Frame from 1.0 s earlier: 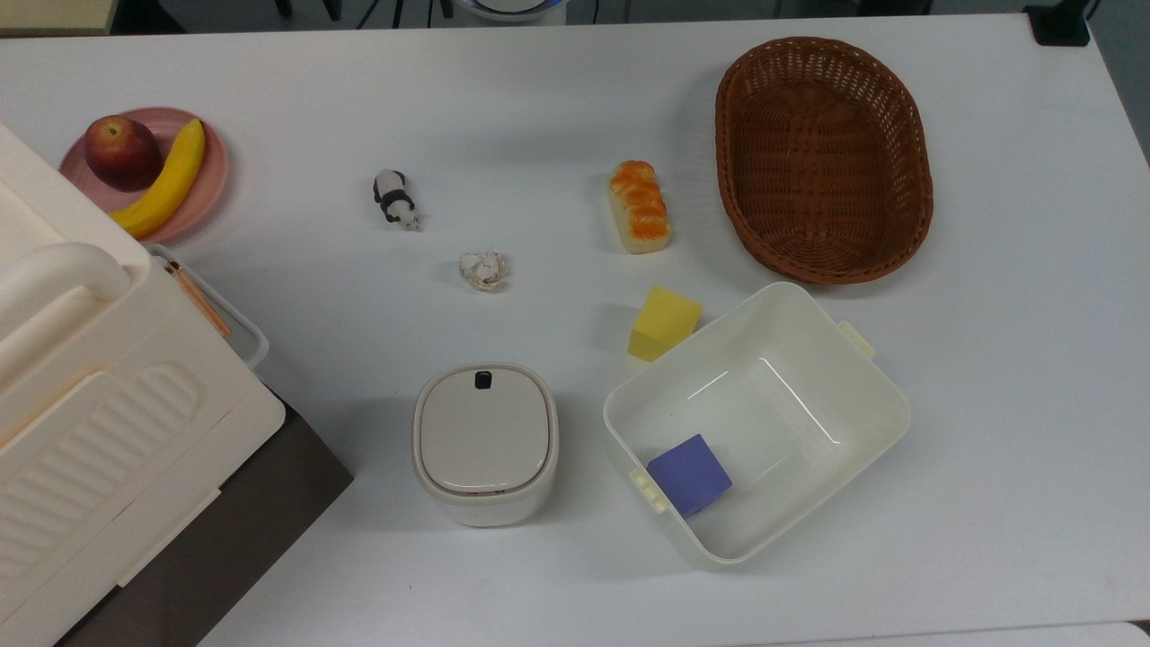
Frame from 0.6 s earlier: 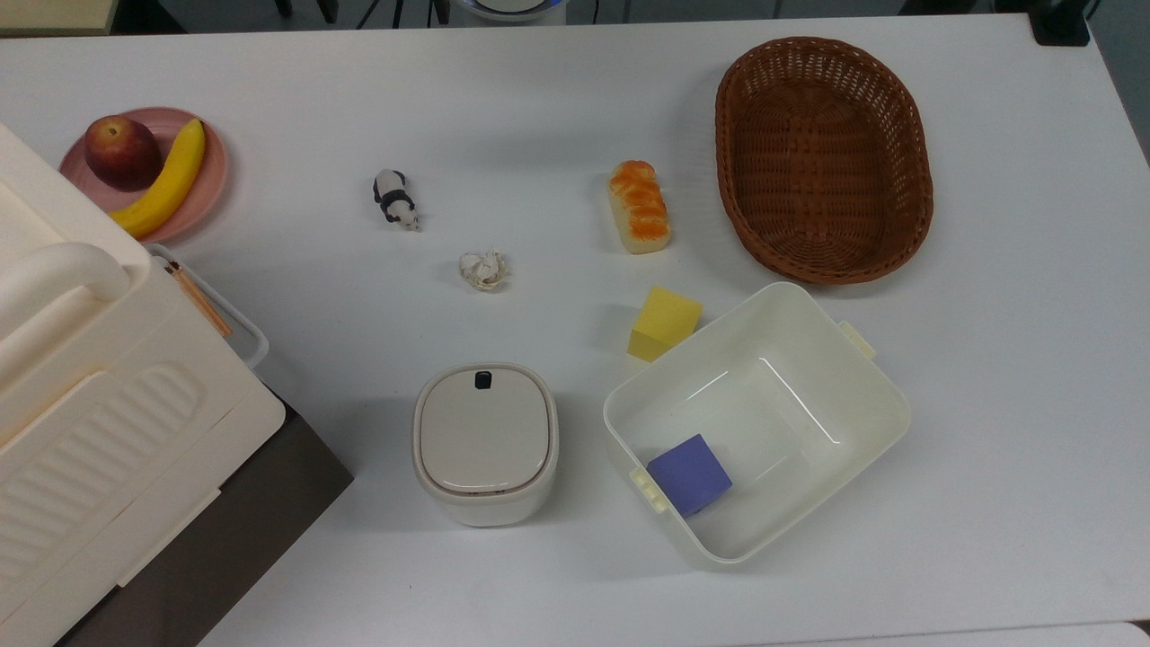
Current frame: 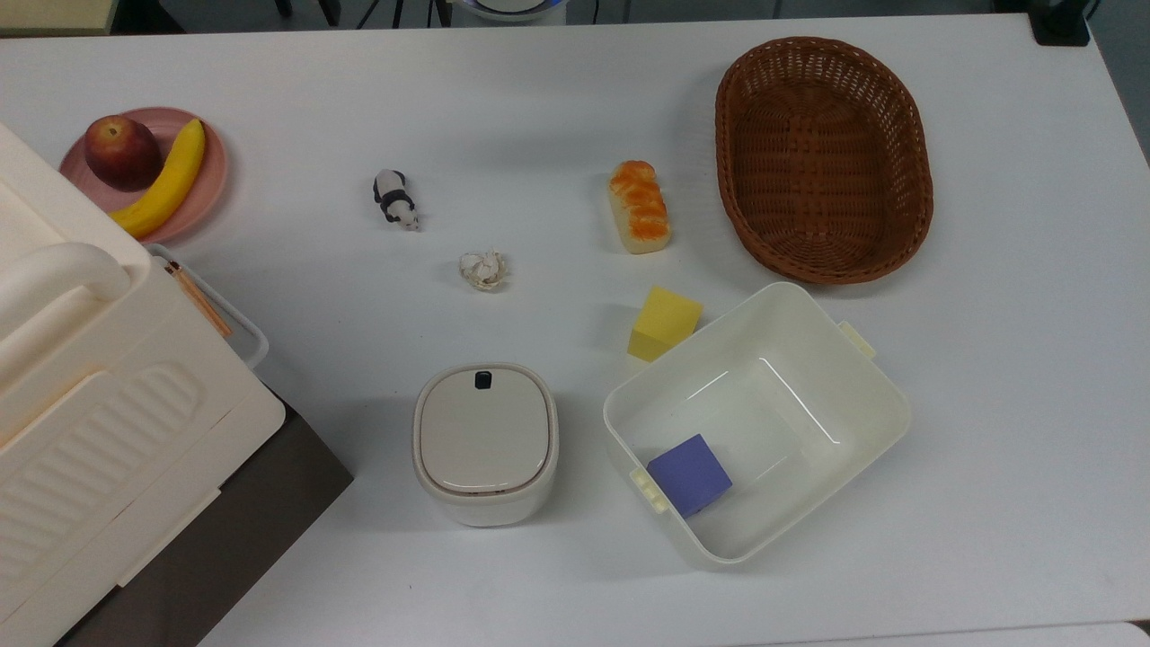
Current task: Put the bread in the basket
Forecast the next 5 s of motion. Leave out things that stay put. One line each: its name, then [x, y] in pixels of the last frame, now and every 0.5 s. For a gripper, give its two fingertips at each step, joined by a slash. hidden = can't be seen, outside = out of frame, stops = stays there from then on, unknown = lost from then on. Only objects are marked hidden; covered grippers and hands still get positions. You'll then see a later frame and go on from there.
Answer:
golden bread roll: [638, 207] [638, 207] [638, 207] [638, 207] [638, 207] [638, 207] [638, 207] [652, 201] [683, 190] [757, 184] [804, 198]
robot gripper: [334, 23]/[446, 23] [338, 25]/[451, 25] [341, 27]/[453, 27] [352, 32]/[463, 31] [422, 58]/[528, 52] [542, 138]/[633, 130] [605, 208]/[683, 201] [624, 211]/[691, 204] [659, 194]/[712, 187] [735, 165]/[795, 159] [752, 149]/[837, 147]

